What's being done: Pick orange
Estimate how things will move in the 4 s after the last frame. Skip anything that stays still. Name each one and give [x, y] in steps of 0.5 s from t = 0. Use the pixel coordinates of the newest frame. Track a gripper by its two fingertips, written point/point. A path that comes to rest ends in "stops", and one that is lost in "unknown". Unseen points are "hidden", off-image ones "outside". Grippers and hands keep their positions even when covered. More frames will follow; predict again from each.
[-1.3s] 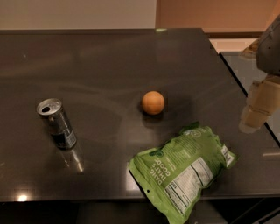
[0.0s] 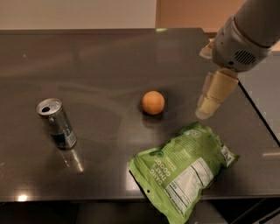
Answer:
robot gripper: [201, 117]/[201, 54] [182, 116]/[183, 58] [169, 119]/[170, 63] [162, 123]/[162, 69] [158, 125]/[158, 75] [156, 126]/[156, 80] [154, 128]/[154, 86] [154, 120]/[153, 93] [154, 115]/[154, 92]

